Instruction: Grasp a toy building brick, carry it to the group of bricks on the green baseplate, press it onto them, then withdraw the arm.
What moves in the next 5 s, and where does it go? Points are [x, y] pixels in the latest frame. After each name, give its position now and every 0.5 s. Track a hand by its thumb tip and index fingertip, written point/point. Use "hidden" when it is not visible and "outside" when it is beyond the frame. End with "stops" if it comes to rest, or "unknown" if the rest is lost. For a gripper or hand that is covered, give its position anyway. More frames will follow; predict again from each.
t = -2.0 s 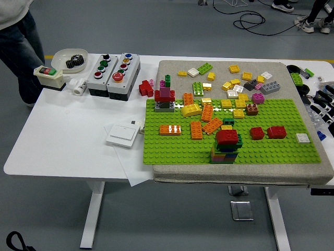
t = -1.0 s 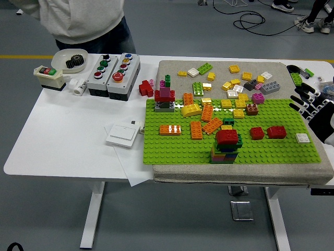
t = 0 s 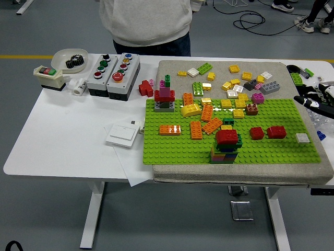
red rectangular toy brick: [277, 132] [277, 132] [277, 132] [277, 132] [277, 132] [277, 132] [276, 130] [276, 127] [272, 116] [255, 108] [239, 122]
white and black robot hand: [294, 98]/[304, 88] [282, 121]/[287, 99] [273, 133]/[275, 110] [270, 140]/[270, 117] [271, 141]/[272, 122] [274, 139]/[277, 125] [272, 137]/[278, 124] [272, 133]/[279, 122] [268, 122]/[275, 111] [252, 116]/[256, 101] [237, 130]/[239, 113]
human hand: outside outside outside [216, 21]/[224, 38] [207, 24]/[217, 45] [207, 24]/[217, 45] [210, 24]/[220, 45] [211, 25]/[222, 45] [212, 27]/[223, 47] [211, 37]/[224, 56] [198, 58]/[211, 73]

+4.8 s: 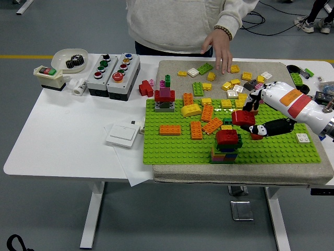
red rectangular toy brick: [244, 118] [232, 127] [229, 130] stops
white and black robot hand: [241, 127]/[244, 110] [231, 135]/[232, 119] [228, 138]/[228, 122] [228, 140]/[227, 124] [229, 139]/[229, 123] [228, 139]/[228, 123] [228, 139]/[228, 123] [229, 139]/[229, 123] [229, 140]/[228, 123] [229, 141]/[226, 123] [224, 145]/[220, 116]
human hand: [202, 53]/[218, 70] [192, 65]/[202, 77] [189, 68]/[198, 78] stops

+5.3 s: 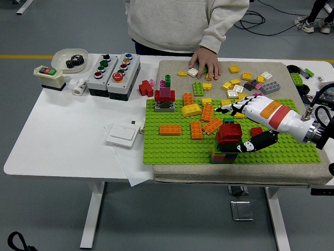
white and black robot hand: [220, 149]/[214, 110] [231, 140]/[221, 89] [234, 156]/[225, 111] [234, 173]/[222, 129] [235, 177]/[223, 136] [235, 175]/[225, 135] [234, 176]/[225, 137] [234, 176]/[224, 138] [233, 177]/[224, 139] [235, 176]/[226, 138] [236, 178]/[228, 141]

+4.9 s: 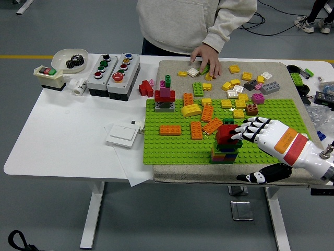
white and black robot hand: [236, 177]/[228, 140] [235, 179]/[227, 143] [233, 175]/[225, 138] [229, 169]/[220, 133] [227, 173]/[219, 137] [227, 175]/[218, 139] [229, 172]/[221, 134] [230, 174]/[222, 138] [230, 174]/[222, 137] [238, 148]/[235, 111] [278, 88]/[278, 69]
human hand: [192, 61]/[200, 72] [190, 65]/[200, 76] [190, 66]/[200, 76] [190, 66]/[200, 76] [190, 66]/[200, 77] [190, 66]/[200, 77] [188, 63]/[203, 70] [134, 34]/[143, 37] [78, 36]/[87, 37] [20, 40]/[36, 40] [1, 33]/[9, 36]

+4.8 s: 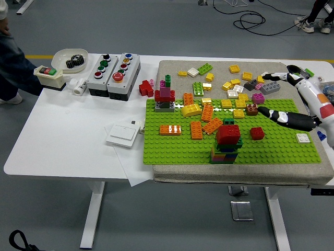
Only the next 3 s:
white and black robot hand: [258, 109]/[262, 77] [308, 57]/[302, 57] [323, 68]/[313, 72] [331, 81]/[319, 76] [332, 85]/[317, 77] [330, 86]/[313, 78] [329, 86]/[311, 78]

